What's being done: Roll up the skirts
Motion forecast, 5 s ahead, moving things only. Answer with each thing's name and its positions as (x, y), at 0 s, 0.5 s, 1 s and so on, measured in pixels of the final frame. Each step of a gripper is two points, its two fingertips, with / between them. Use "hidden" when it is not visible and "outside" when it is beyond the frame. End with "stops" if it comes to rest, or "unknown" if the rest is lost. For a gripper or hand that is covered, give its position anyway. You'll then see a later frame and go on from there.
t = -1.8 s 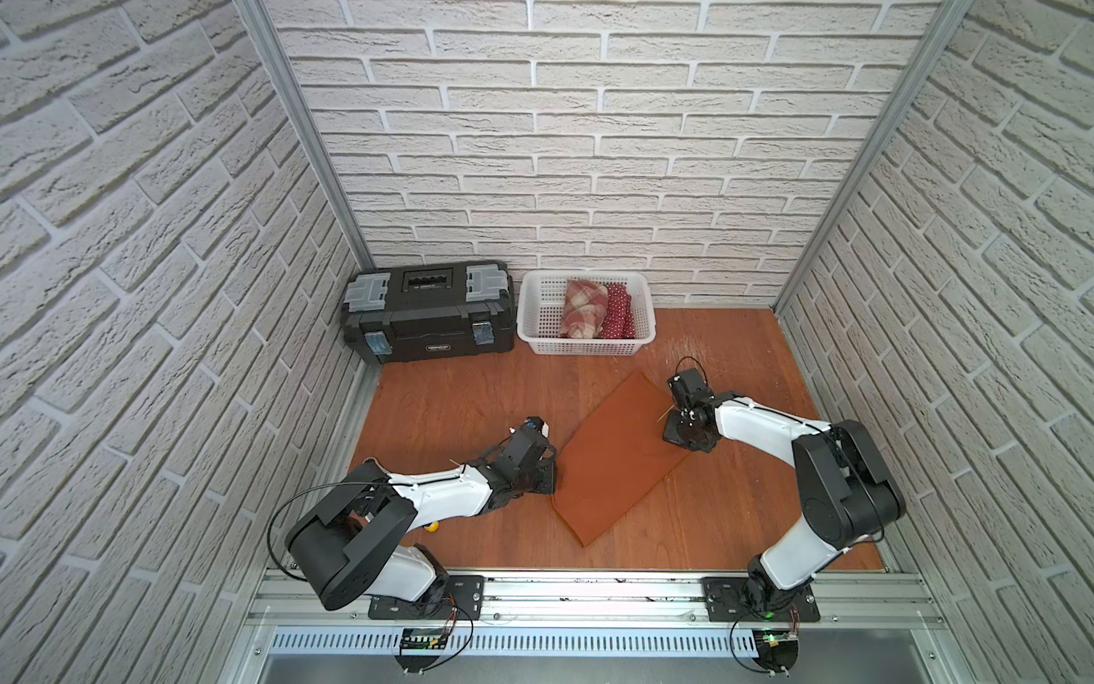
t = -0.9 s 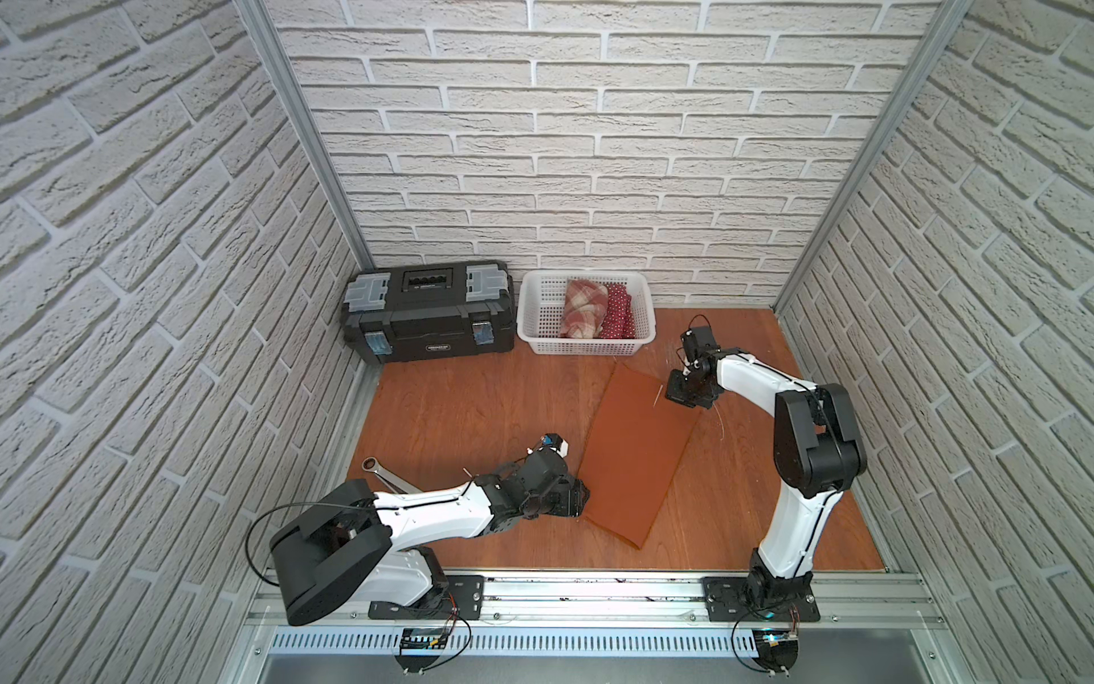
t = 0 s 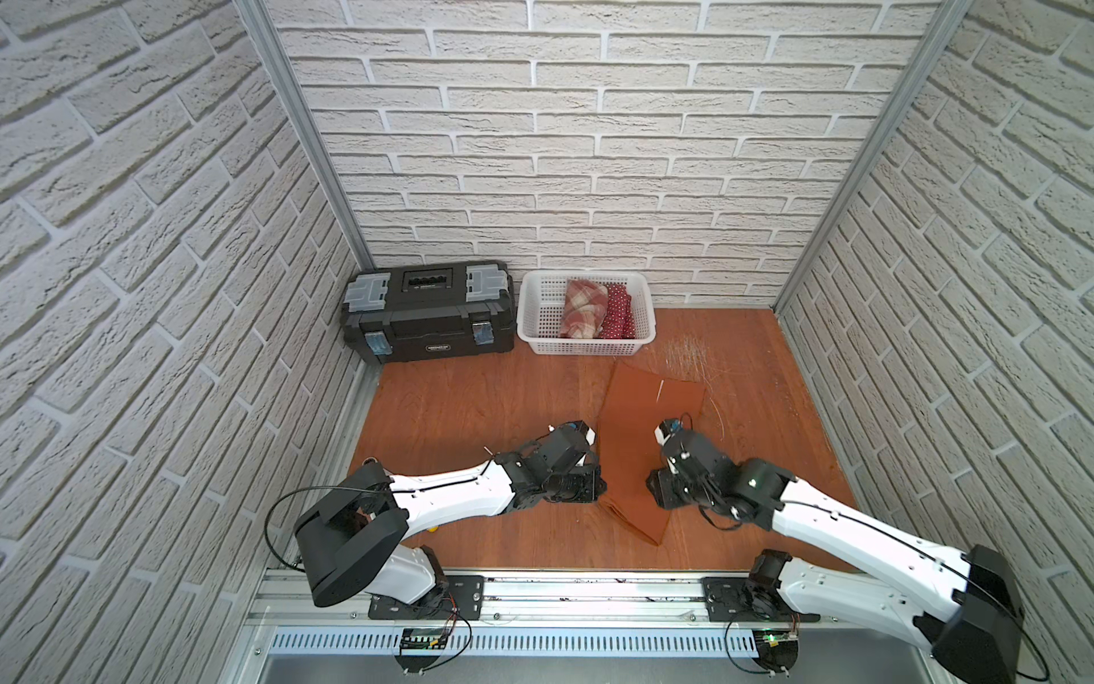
rust-orange skirt: (648, 450) (646, 441) (645, 439) (643, 438) (640, 437) (636, 435) (630, 434) (624, 438) stops
robot's left gripper: (603, 488)/(605, 488) (600, 483)/(601, 482) (599, 483)/(600, 482) (595, 484)/(596, 483) (583, 481)/(584, 480) (575, 481)/(580, 476) (524, 457)/(550, 436) (508, 487)/(537, 468) (523, 493)/(549, 485) (563, 471)/(564, 471) (580, 465)/(581, 465)
robot's right gripper: (647, 482)/(668, 477) (618, 542)/(646, 510) (606, 538)/(637, 505) (611, 517)/(640, 490) (619, 505)/(639, 488) (621, 501)/(624, 498) (614, 507)/(615, 505) (594, 509)/(596, 507) (589, 501)/(590, 500) stops

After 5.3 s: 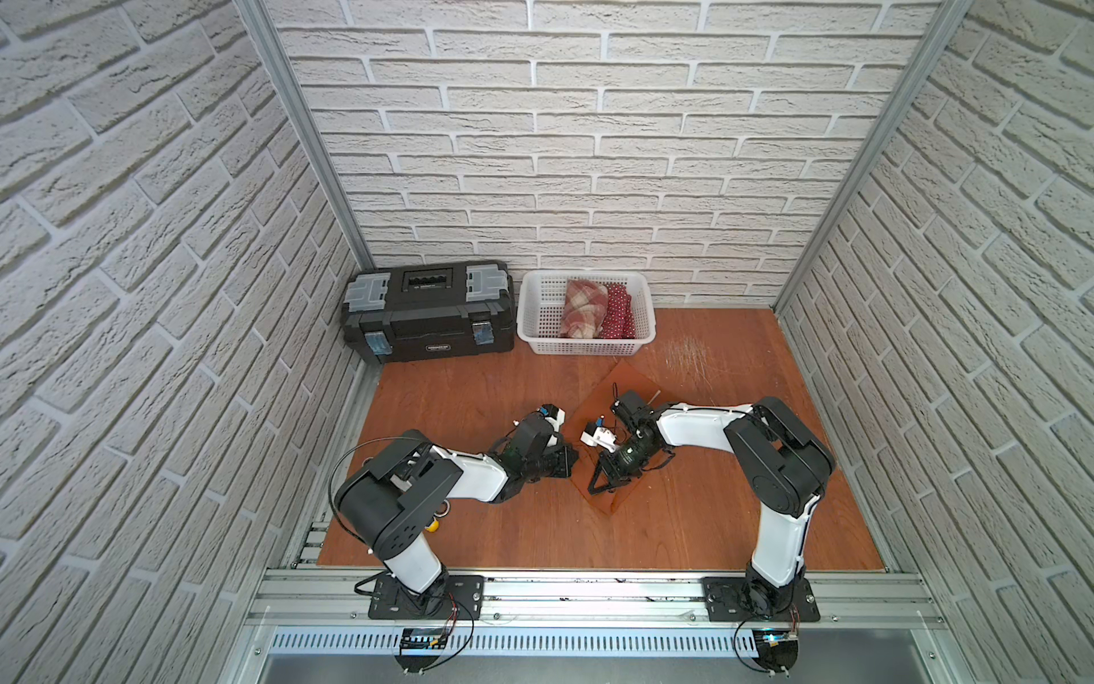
robot's left gripper: (576, 455)/(577, 455) (580, 438)/(580, 438) (580, 437)/(580, 437) (578, 437)/(578, 437) (559, 439)/(571, 436) (547, 444)/(561, 441) (545, 461)/(559, 457) (558, 449)/(565, 448) (565, 455)/(567, 455) (557, 469)/(559, 469) (553, 475)/(555, 475)
robot's right gripper: (590, 492)/(592, 491) (591, 487)/(601, 486) (605, 484)/(612, 481) (600, 484)/(600, 483) (614, 472)/(615, 472) (614, 473)/(614, 473) (609, 472)/(610, 472) (609, 472)/(609, 472) (617, 479)/(630, 473) (601, 538)/(616, 510) (578, 541)/(592, 511)

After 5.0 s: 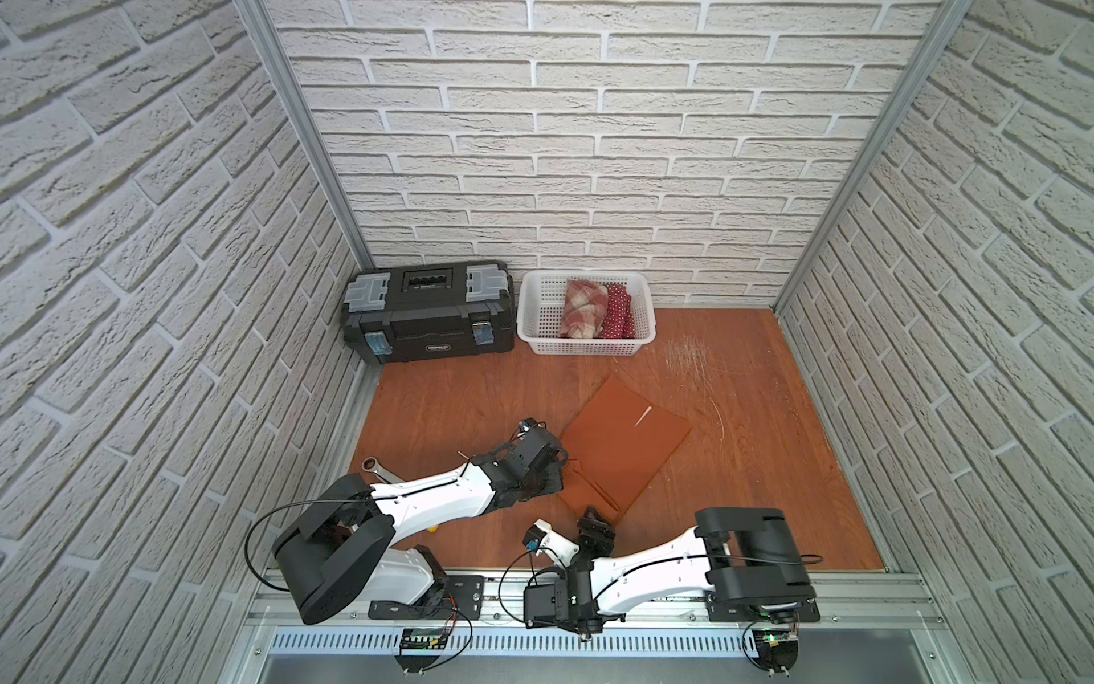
rust-orange skirt: (621, 448) (617, 450) (615, 450) (614, 451) (609, 460) (600, 474) (597, 481) (600, 481) stops
robot's left gripper: (553, 476)/(555, 475) (552, 479)/(554, 479) (552, 482)/(554, 481) (550, 478)/(563, 475) (512, 468)/(547, 455) (510, 469)/(543, 457) (514, 469)/(545, 458) (521, 472)/(540, 465) (546, 485)/(546, 485) (563, 484)/(564, 484) (575, 474)/(576, 474)
robot's right gripper: (576, 540)/(590, 511) (590, 511)/(601, 490) (596, 504)/(603, 489) (602, 505)/(603, 503) (604, 512)/(604, 509) (586, 544)/(588, 541) (578, 544)/(580, 542) (584, 535)/(586, 535) (582, 533)/(583, 533) (582, 531)/(584, 532) (586, 525)/(594, 524)

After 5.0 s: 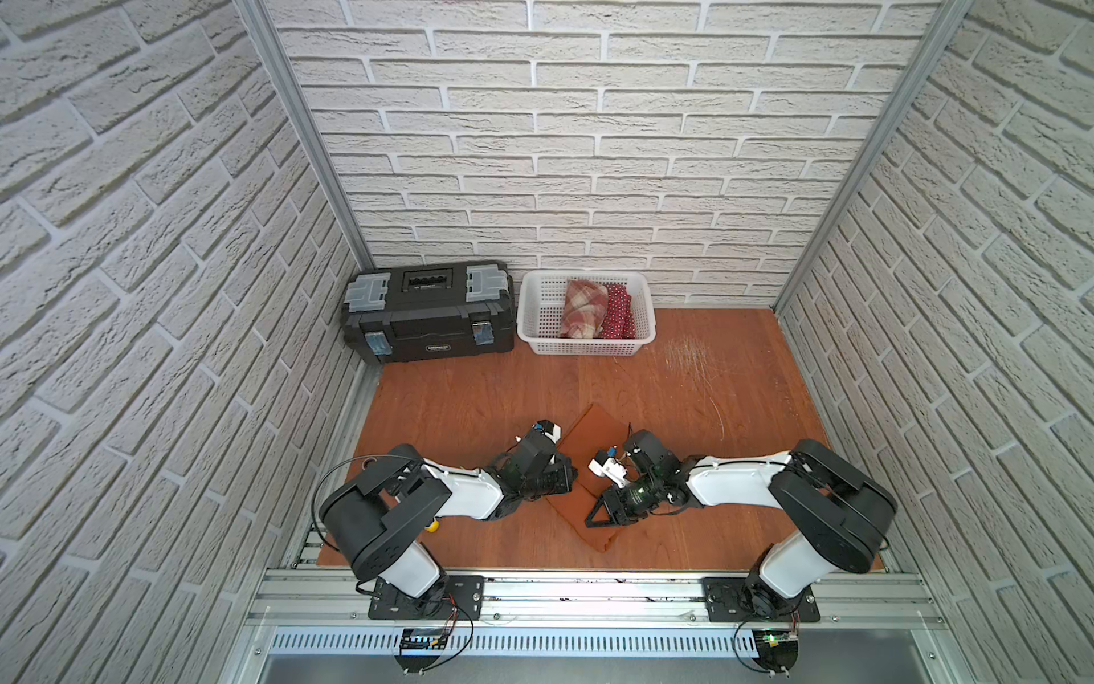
robot's left gripper: (575, 474)/(576, 474) (586, 473)/(587, 473) (585, 476)/(585, 476) (531, 452)/(564, 445) (528, 499)/(545, 493) (546, 483)/(558, 479) (547, 478)/(575, 473) (555, 467)/(573, 464) (563, 474)/(566, 473) (552, 489)/(555, 489) (553, 490)/(556, 489)
robot's right gripper: (586, 525)/(594, 524) (616, 509)/(616, 508) (614, 521)/(614, 521) (613, 521)/(613, 520) (612, 520)/(612, 520) (611, 519)/(612, 519) (612, 520)/(613, 519) (612, 519)/(613, 519) (616, 518)/(624, 513) (602, 548)/(615, 523) (585, 557)/(597, 526)

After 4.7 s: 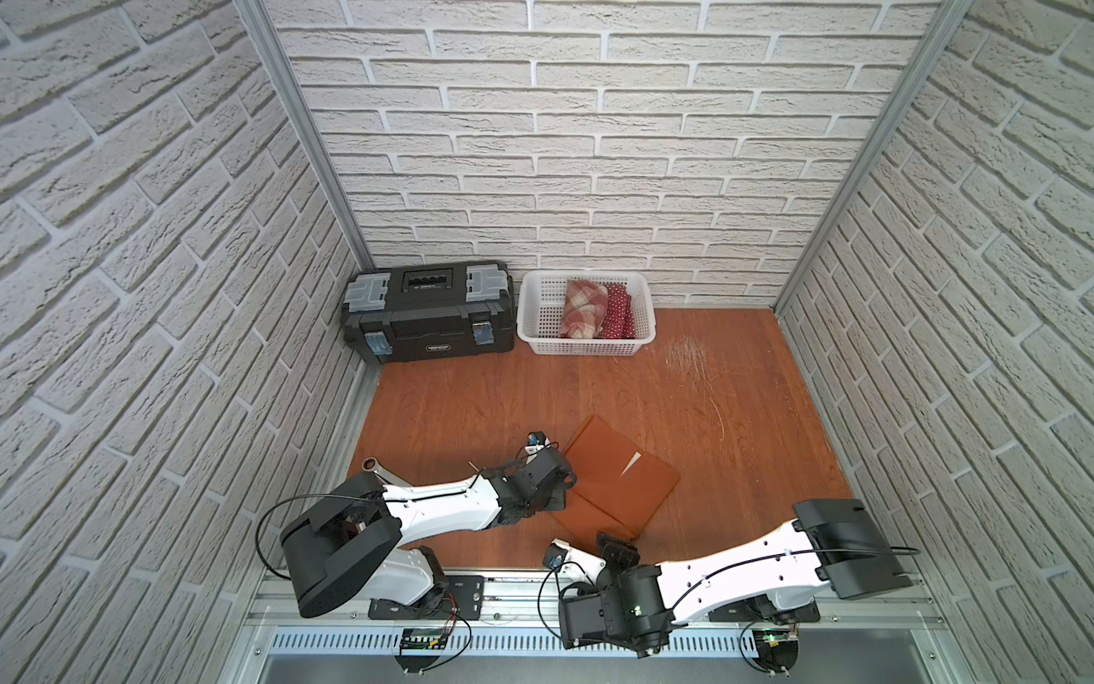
robot's left gripper: (552, 489)/(555, 489) (549, 493)/(552, 493) (549, 494)/(553, 493) (491, 461)/(528, 445) (498, 482)/(535, 468) (514, 480)/(549, 469) (539, 466)/(570, 456) (558, 455)/(559, 455) (551, 461)/(554, 461) (552, 470)/(554, 469) (550, 473)/(553, 473)
robot's right gripper: (588, 565)/(600, 534) (587, 539)/(601, 513) (606, 517)/(608, 513) (604, 525)/(607, 521) (585, 530)/(588, 527) (582, 523)/(584, 523) (585, 518)/(588, 518) (586, 516)/(588, 516) (593, 507)/(612, 504) (611, 519)/(635, 495) (580, 545)/(596, 513)

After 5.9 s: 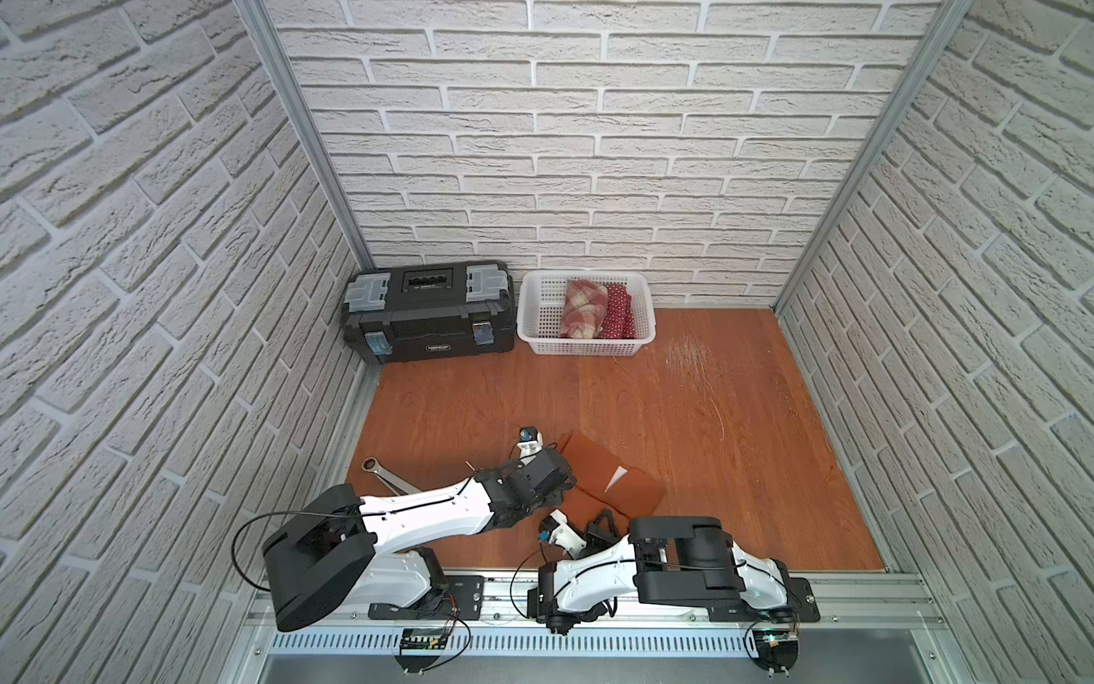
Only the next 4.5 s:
rust-orange skirt: (605, 487) (609, 487) (607, 496) (614, 498) (617, 499) (610, 510) (603, 520) (592, 509) (580, 497) (573, 491)
robot's left gripper: (544, 480)/(553, 479) (505, 470)/(546, 457) (501, 475)/(541, 463) (535, 474)/(573, 464) (579, 458)/(611, 450) (592, 457)/(595, 457) (573, 474)/(577, 474) (530, 474)/(534, 473) (522, 457)/(526, 455) (526, 459)/(530, 458)
robot's right gripper: (607, 515)/(608, 512) (613, 522)/(616, 517) (600, 527)/(603, 524) (608, 523)/(611, 523) (604, 522)/(606, 522) (607, 510)/(623, 508) (617, 537)/(651, 508) (592, 543)/(629, 512) (592, 561)/(621, 517) (571, 544)/(587, 510)

